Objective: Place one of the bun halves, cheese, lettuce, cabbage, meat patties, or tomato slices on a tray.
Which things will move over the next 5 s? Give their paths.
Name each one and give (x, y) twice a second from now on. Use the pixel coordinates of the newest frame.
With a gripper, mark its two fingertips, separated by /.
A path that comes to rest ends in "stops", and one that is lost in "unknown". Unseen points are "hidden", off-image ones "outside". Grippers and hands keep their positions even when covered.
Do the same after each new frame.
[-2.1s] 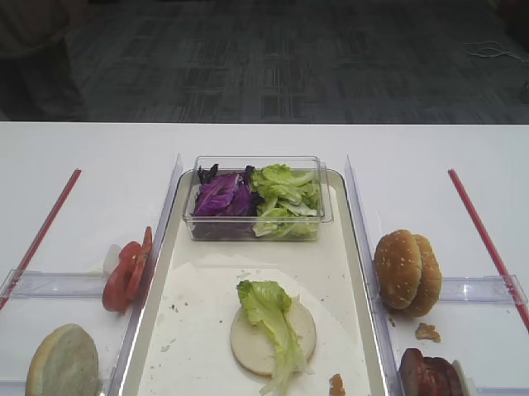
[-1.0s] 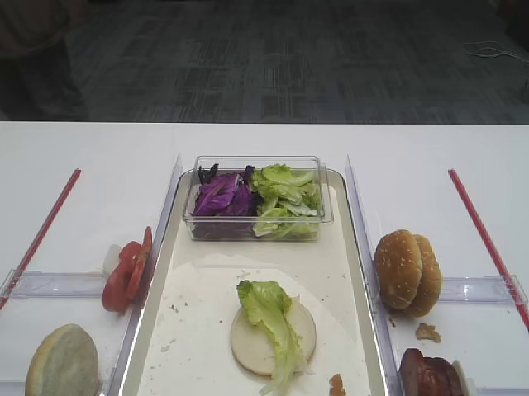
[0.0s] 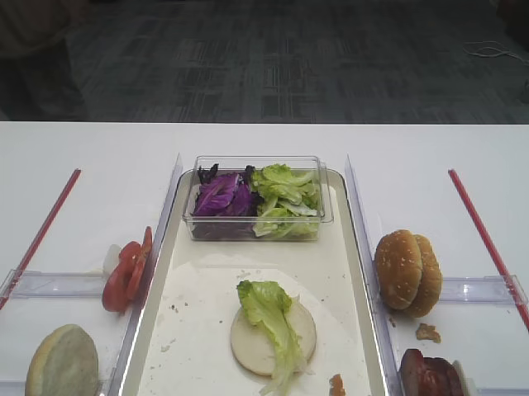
robot's right gripper: outside outside outside (443, 361)/(495, 363) (397, 376)/(446, 375) (381, 365)/(428, 365) (379, 362)/(426, 362) (374, 384)/(421, 385) (370, 388)/(416, 389) (382, 388)/(417, 388) (409, 390)/(421, 389)

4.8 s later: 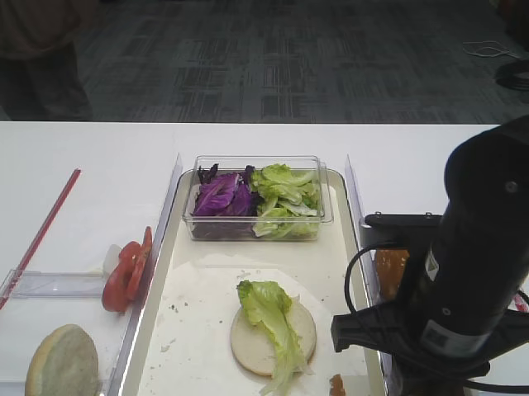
round pink meat slice: hidden hidden hidden hidden hidden (296, 326) (273, 313) (260, 308) (262, 312) (264, 316) (266, 319)
robot's right gripper: (398, 389)/(425, 388) (409, 390)/(421, 389) (412, 388)/(423, 388) (396, 345)/(408, 345) (346, 319)/(357, 320) (287, 327)/(297, 328) (259, 314)/(268, 316) (261, 302)/(268, 305) (254, 305)/(260, 309) (265, 312)/(272, 316) (264, 310)/(275, 315)

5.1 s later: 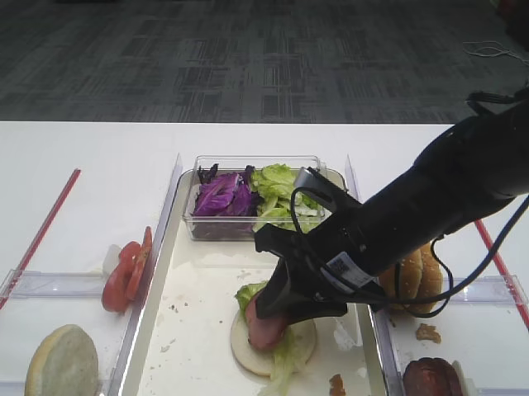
robot's right gripper: (262, 309)/(278, 316) (262, 302)/(289, 312) (278, 287)/(308, 293) (302, 240)/(334, 243) (320, 186)/(352, 186) (357, 176)/(388, 176) (462, 165)/(497, 166) (495, 152)/outside (525, 174)/outside outside outside

